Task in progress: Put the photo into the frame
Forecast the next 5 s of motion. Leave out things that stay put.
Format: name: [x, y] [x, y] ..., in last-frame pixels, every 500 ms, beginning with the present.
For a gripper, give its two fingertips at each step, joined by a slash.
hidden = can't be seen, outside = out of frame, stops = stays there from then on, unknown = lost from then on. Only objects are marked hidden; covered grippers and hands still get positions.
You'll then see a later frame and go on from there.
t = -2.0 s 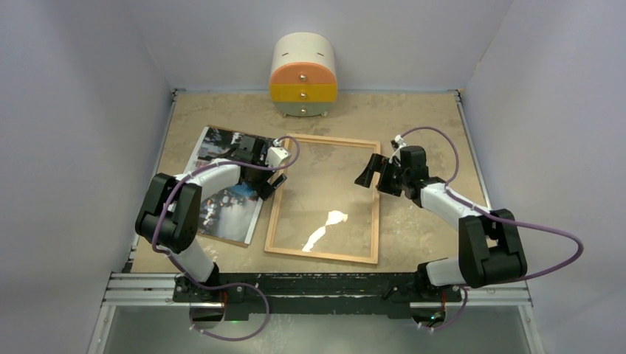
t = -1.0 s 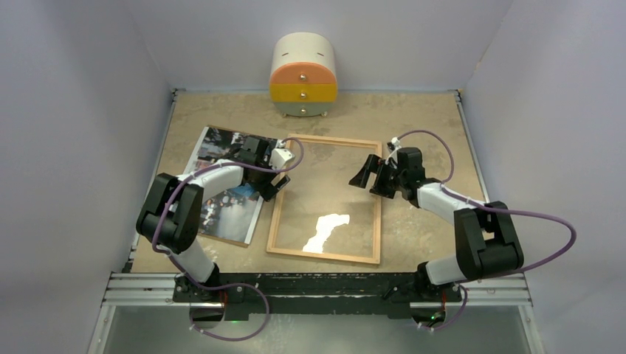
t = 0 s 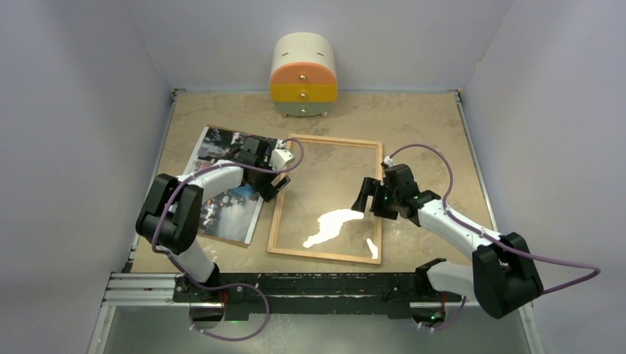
wooden picture frame: [330, 198] [330, 198] [330, 198] [330, 198] [330, 198] [330, 198] [330, 198] [325, 189] [325, 177] stops
clear plastic sheet: [330, 198] [330, 198] [330, 198] [330, 198] [330, 198] [330, 198] [330, 198] [325, 189] [325, 177] stops
robot's left gripper: [258, 177]/[274, 196] [257, 180]/[273, 199] [256, 181]/[273, 200] [257, 182]/[273, 200] [257, 183]/[273, 201] [257, 184]/[273, 203] [260, 186]/[275, 205] [256, 181]/[272, 201] [258, 178]/[273, 199] [267, 184]/[281, 204] [281, 138]/[298, 164]
robot's right gripper: [354, 208]/[374, 213] [351, 207]/[372, 212] [352, 204]/[375, 210] [348, 211]/[370, 217] [348, 208]/[370, 214] [362, 203]/[384, 212] [359, 213]/[381, 222] [358, 201]/[374, 214] [354, 172]/[354, 179] [350, 175]/[350, 185] [348, 173]/[348, 184]

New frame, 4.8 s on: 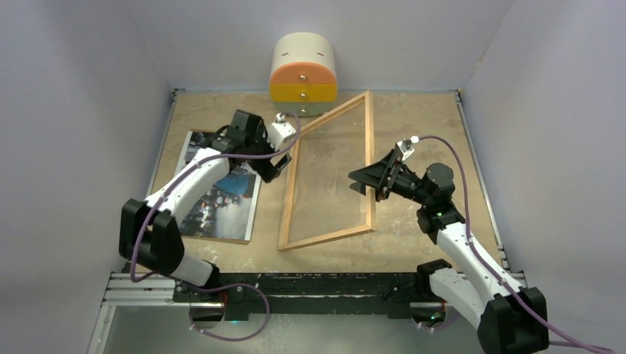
wooden picture frame: [328, 176] [321, 174] [317, 171] [316, 171] [319, 172] [322, 174] [321, 186] [321, 188] [321, 191] stops
clear plastic sheet: [328, 176] [321, 174] [317, 171] [315, 171] [314, 172] [313, 173] [302, 174] [293, 170] [271, 166] [245, 162] [238, 164]
robot's left gripper: [262, 153]/[279, 175] [309, 148]/[326, 174] [317, 160]/[334, 187] [311, 167]/[328, 196] [307, 176]/[316, 195] [305, 182]/[306, 184] [307, 178]/[308, 179] [310, 163]/[311, 165] [301, 142]/[302, 143] [276, 102]/[277, 104] [265, 100]/[266, 102]
robot's right gripper: [349, 174]/[350, 184] [337, 169]/[338, 179] [327, 159]/[328, 169] [322, 157]/[324, 166] [321, 160]/[325, 169] [335, 163]/[339, 173] [339, 181]/[348, 188] [346, 193]/[353, 196] [353, 204]/[361, 207] [359, 211]/[365, 213] [365, 210]/[375, 213]

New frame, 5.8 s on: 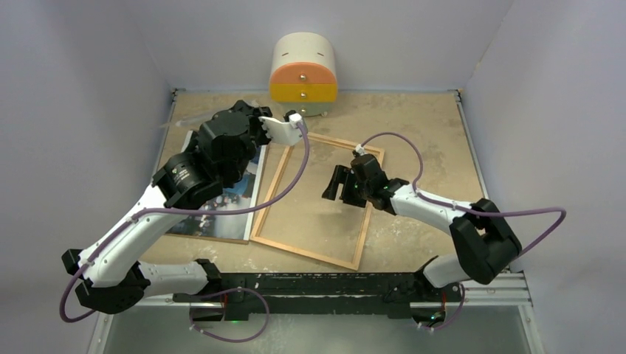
clear plastic sheet: [228, 168] [253, 176] [281, 183] [302, 189] [304, 192] stops
robot's left gripper: [242, 101]/[243, 102] [263, 138]/[263, 140] [286, 201]/[286, 203] [301, 212]/[301, 213] [303, 220]/[303, 221] [301, 223]/[302, 225] [301, 223]/[302, 224] [303, 223]/[303, 224] [299, 208]/[305, 236] [249, 142]/[267, 163] [234, 149]/[251, 166]
robot's right gripper: [324, 195]/[343, 200] [313, 189]/[330, 197] [326, 195]/[339, 208] [322, 195]/[334, 212] [319, 190]/[330, 205] [324, 190]/[337, 204] [321, 195]/[336, 209] [319, 194]/[329, 207] [324, 188]/[324, 188] [331, 191]/[331, 191] [338, 187]/[338, 187]

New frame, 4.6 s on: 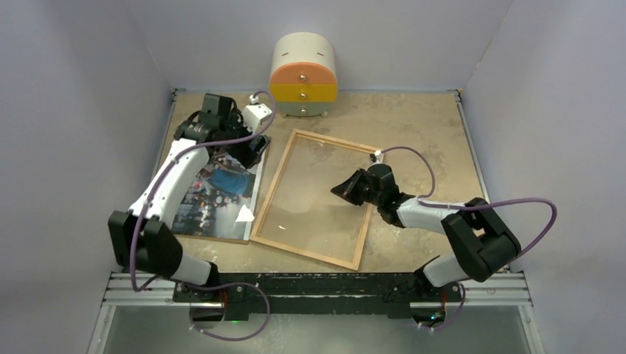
clear plastic sheet: [305, 192] [309, 192] [313, 192] [316, 194] stops
robot's left gripper: [241, 141]/[260, 160] [235, 151]/[251, 167] [238, 151]/[253, 167] [244, 150]/[259, 167] [248, 154]/[262, 171] [249, 152]/[262, 169] [249, 153]/[263, 170] [253, 154]/[267, 171] stops
robot's right gripper: [333, 190]/[333, 190] [339, 186]/[339, 186] [344, 187]/[344, 187] [347, 191]/[347, 191] [347, 192]/[347, 192] [349, 192]/[349, 192] [352, 193]/[352, 193] [350, 191]/[350, 191] stops

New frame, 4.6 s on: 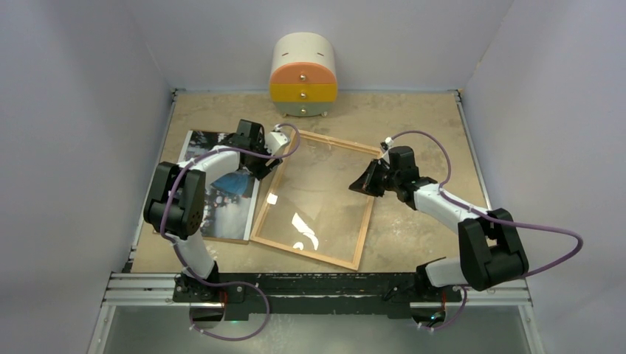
robot's left gripper: [253, 156]/[266, 173] [255, 159]/[267, 175] [255, 159]/[267, 175] [255, 162]/[267, 178] [253, 171]/[263, 187] [253, 177]/[261, 193] [257, 181]/[264, 196] [258, 186]/[264, 197] [259, 186]/[264, 195] [255, 182]/[260, 189] [248, 172]/[253, 177]
robot's right gripper: [350, 187]/[350, 187] [351, 188]/[351, 188] [351, 192]/[351, 192] [352, 188]/[352, 188] [351, 187]/[351, 187] [349, 190]/[349, 190] [348, 187]/[348, 187] [347, 182]/[347, 182] [347, 179]/[347, 179] [347, 176]/[347, 176] [347, 163]/[347, 163]

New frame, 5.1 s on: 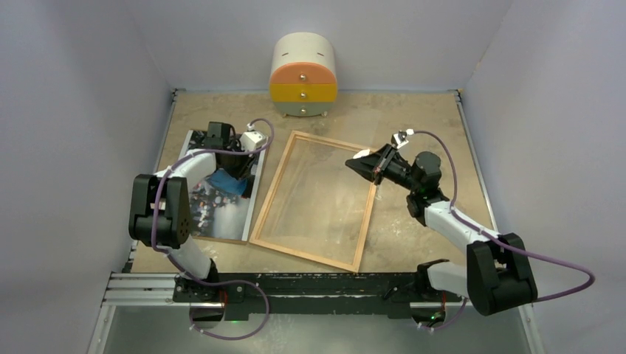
clear plastic sheet: [318, 184] [314, 182] [317, 191] [313, 184] [309, 175] [306, 184] [310, 194] [316, 197] stops
robot's left gripper: [244, 169]/[249, 174] [239, 166]/[245, 171] [240, 168]/[245, 172] [237, 167]/[242, 171] [225, 159]/[231, 162] [225, 159]/[230, 162] [233, 167]/[239, 171] [244, 172]/[250, 177] [247, 172]/[252, 177] [251, 174]/[257, 179] [252, 174]/[257, 179]
robot's right gripper: [346, 161]/[346, 161] [340, 163]/[340, 163] [342, 177]/[342, 177] [341, 144]/[341, 144] [326, 152]/[326, 152] [320, 167]/[320, 167] [327, 185]/[327, 185] [338, 187]/[338, 187] [343, 187]/[343, 187] stops

